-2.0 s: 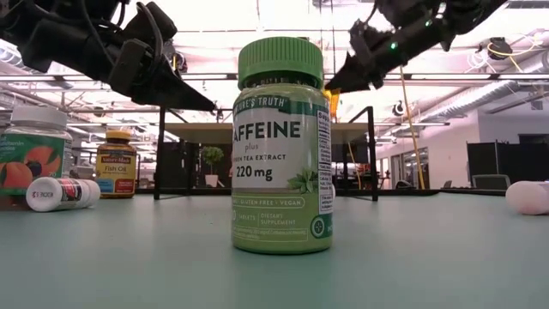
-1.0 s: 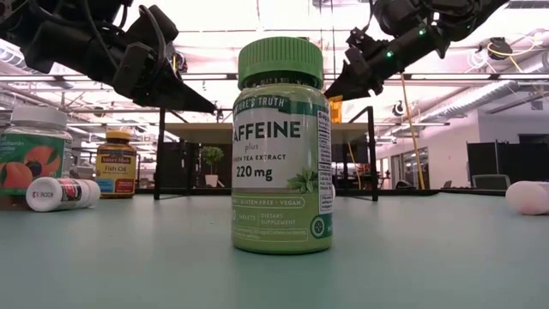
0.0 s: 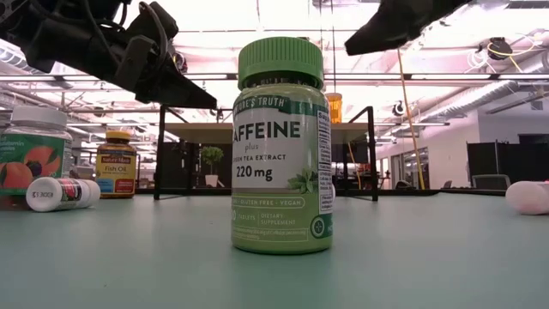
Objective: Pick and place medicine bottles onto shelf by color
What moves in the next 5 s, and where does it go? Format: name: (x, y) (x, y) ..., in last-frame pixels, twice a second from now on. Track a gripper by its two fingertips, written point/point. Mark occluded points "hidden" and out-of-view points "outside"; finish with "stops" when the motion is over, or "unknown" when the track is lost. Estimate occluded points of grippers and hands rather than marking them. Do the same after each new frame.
green caffeine bottle: (281, 146) (281, 146) (281, 146) (281, 146) (277, 146) (273, 145) (273, 141) (282, 145) (282, 145) (283, 141) (245, 150)
robot's left gripper: (218, 105)/(217, 103) (217, 103)/(213, 100) (222, 94)/(219, 93) (224, 92)/(221, 90) (225, 81)/(221, 77) (225, 84)/(220, 81) (223, 90)/(218, 86) (221, 95)/(217, 89) (226, 86)/(223, 82) (224, 90)/(221, 85) (221, 97)/(217, 92)
robot's right gripper: (347, 45)/(349, 52) (455, 110)/(445, 120) (459, 42)/(445, 74) (349, 69)/(321, 99) (347, 130)/(296, 154) (299, 151)/(260, 161) (298, 102)/(253, 123) (336, 81)/(270, 111) (330, 38)/(265, 80) (314, 35)/(248, 78) (268, 50)/(233, 83)

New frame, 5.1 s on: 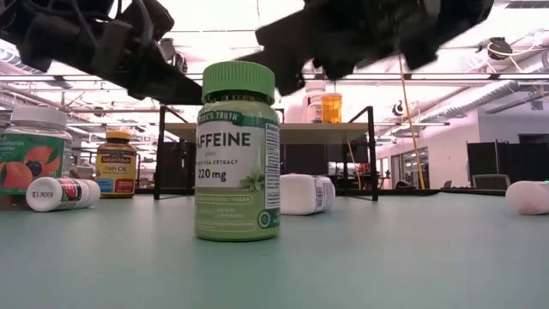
green caffeine bottle: (238, 152) (238, 152) (211, 152) (191, 150) (186, 147) (215, 99) (218, 91) (220, 89) (218, 88) (216, 80) (216, 81)
white bottle with blue label: (305, 194) (305, 194) (298, 194) hidden hidden (293, 194) stops
robot's left gripper: (217, 101)/(211, 96) (211, 78)/(197, 71) (214, 82)/(203, 76) (214, 90)/(203, 87) (214, 104)/(207, 101) (211, 104)/(196, 95) (213, 79)/(183, 58) (217, 68)/(167, 43) (226, 44)/(182, 14) (235, 38)/(191, 6) (247, 56)/(205, 30)
robot's right gripper: (262, 36)/(236, 69) (304, 100)/(291, 120) (259, 153)/(251, 172) (206, 199)/(200, 209) (208, 203)/(203, 211) (245, 148)/(234, 157) (243, 135)/(239, 143) (238, 126)/(235, 136) (238, 129)/(234, 138) (234, 115)/(229, 127) (238, 122)/(233, 134)

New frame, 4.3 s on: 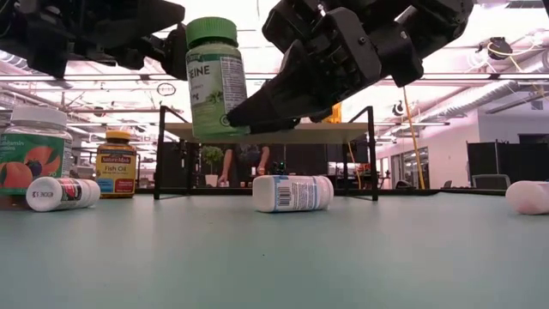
green caffeine bottle: (216, 80) (216, 80) (216, 81) (216, 82) (211, 96) (227, 99) (269, 57) (268, 84) (280, 106) (280, 111) (280, 113)
robot's left gripper: (226, 43)/(182, 12) (248, 61)/(205, 35) (243, 53)/(203, 28) (239, 49)/(208, 30) (242, 65)/(215, 50) (247, 72)/(237, 60) (281, 39)/(284, 33) (276, 69)/(281, 65) (287, 94)/(292, 92) (289, 106)/(295, 103) (286, 108)/(294, 104)
robot's right gripper: (235, 118)/(230, 129) (236, 118)/(231, 130) (238, 120)/(232, 132) (238, 121)/(232, 133) (240, 131)/(238, 142) (297, 73)/(293, 86) outside outside/(348, 2) outside outside/(347, 8) outside/(347, 10)

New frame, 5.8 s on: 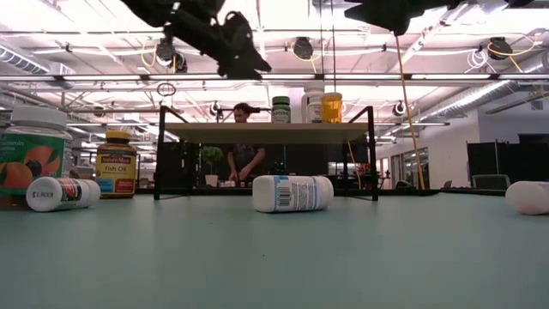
robot's left gripper: (263, 78)/(272, 70) (234, 94)/(235, 87) (253, 78)/(248, 65) (259, 96)/(245, 86) (258, 99)/(245, 87) (266, 111)/(255, 102) (271, 138)/(262, 132) (265, 149)/(256, 141) (269, 145)/(264, 138) stops
robot's right gripper: outside/(345, 14) outside/(345, 13) outside/(335, 16) outside/(331, 9) outside outside/(277, 10) (292, 33)/(294, 45) (368, 139)/(369, 145) (352, 138)/(355, 151) (388, 153)/(387, 165) (513, 156)/(494, 161)

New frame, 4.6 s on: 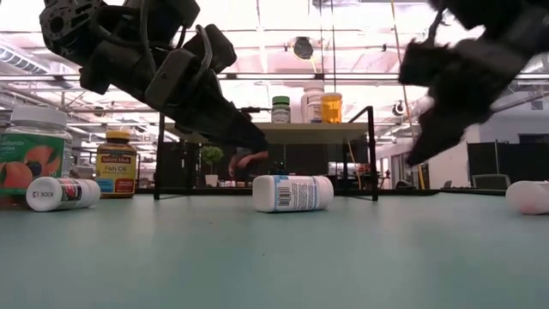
pinkish white bottle: (534, 197) (534, 197) (525, 195) (504, 189) (462, 167) (346, 95) (318, 85) (322, 30) (316, 2) (309, 7) (303, 29)
robot's left gripper: (268, 146)/(264, 139) (268, 147)/(264, 139) (267, 148)/(263, 140) (267, 148)/(263, 141) (267, 148)/(261, 142) (268, 112)/(269, 131) (299, 71)/(309, 78) (299, 84)/(318, 65) (317, 54)/(325, 36) (319, 41)/(326, 29) (321, 33)/(324, 28)
robot's right gripper: (413, 149)/(409, 161) (521, 160)/(501, 164) (546, 182)/(511, 182) (547, 208)/(518, 203) (420, 166)/(416, 166) (332, 80)/(337, 98) (307, 78)/(310, 99) (313, 11)/(309, 32) outside outside outside

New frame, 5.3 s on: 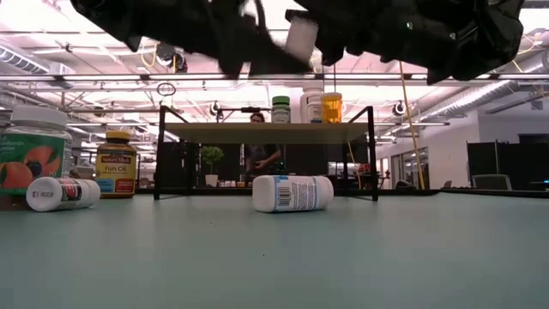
pinkish white bottle: (300, 42) (272, 103) (269, 113) (269, 112) (277, 99) (278, 98) (279, 93) (279, 81) (280, 69) (282, 56) (282, 52)
robot's left gripper: (310, 65)/(313, 69) (280, 110)/(277, 124) (281, 121)/(273, 138) (278, 126)/(267, 144) (293, 107)/(284, 126) (296, 102)/(288, 120) (293, 108)/(286, 125) (271, 97)/(270, 111) (260, 102)/(259, 101) (257, 48)/(256, 40) (259, 31)/(259, 19)
robot's right gripper: (295, 0)/(287, 17) (319, 20)/(311, 59) (315, 93)/(313, 113) (292, 70)/(297, 116) (288, 72)/(293, 118) (279, 74)/(283, 112) (281, 86)/(284, 116) (282, 91)/(281, 112) (279, 63)/(281, 67) (280, 59)/(284, 60) (280, 64)/(282, 64)

